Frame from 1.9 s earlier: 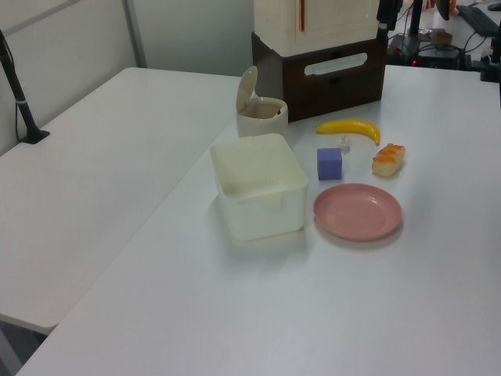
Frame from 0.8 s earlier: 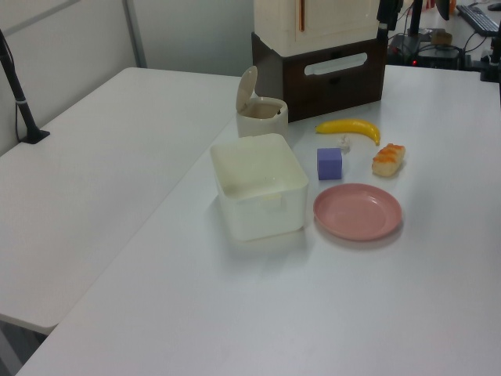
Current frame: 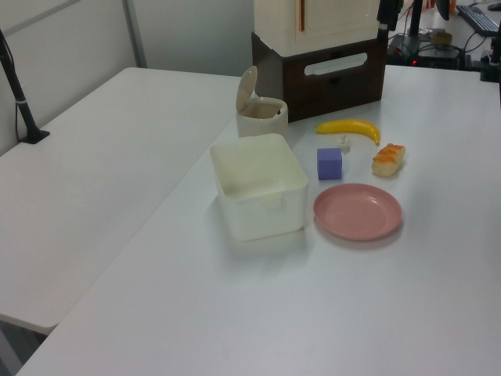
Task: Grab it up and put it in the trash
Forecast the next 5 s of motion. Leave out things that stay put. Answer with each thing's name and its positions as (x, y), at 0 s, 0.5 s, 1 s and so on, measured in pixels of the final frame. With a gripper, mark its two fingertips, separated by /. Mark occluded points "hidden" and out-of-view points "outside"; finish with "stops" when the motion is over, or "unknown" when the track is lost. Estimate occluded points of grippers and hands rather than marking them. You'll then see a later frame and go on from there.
gripper: (390, 30)/(382, 40) (390, 31)/(382, 40) (390, 31)/(382, 41) (390, 31)/(382, 41) (391, 31)/(382, 42) (385, 62)/(377, 76) (376, 85)/(369, 102) (374, 94)/(367, 112) (367, 122)/(361, 141) (356, 124)/(349, 143) (354, 127)/(348, 145)

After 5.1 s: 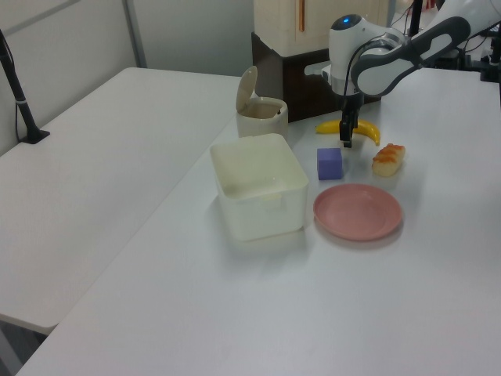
crumpled white paper ball: (344, 144) (343, 143) (341, 141) (341, 141) (341, 141) (341, 139) (335, 130) (312, 105) (281, 80) (271, 90) (270, 95)
gripper: (354, 128)/(349, 146) (353, 138)/(351, 144) (352, 140)/(352, 141) (355, 127)/(350, 144) (349, 123)/(343, 143) (345, 133)/(343, 138) (339, 129)/(338, 133) (313, 105)/(311, 108) (280, 78)/(278, 80) (270, 90)/(268, 92) (270, 96)/(268, 99)

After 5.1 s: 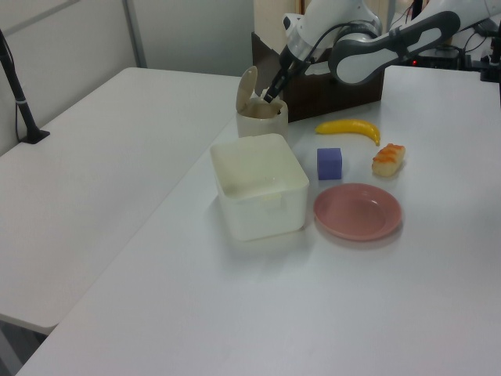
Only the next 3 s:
gripper: (271, 95)/(267, 100) (278, 84)/(266, 103) (297, 64)/(283, 83) (360, 35)/(343, 51) (394, 31)/(382, 46) (402, 29)/(386, 44) (394, 27)/(375, 39)

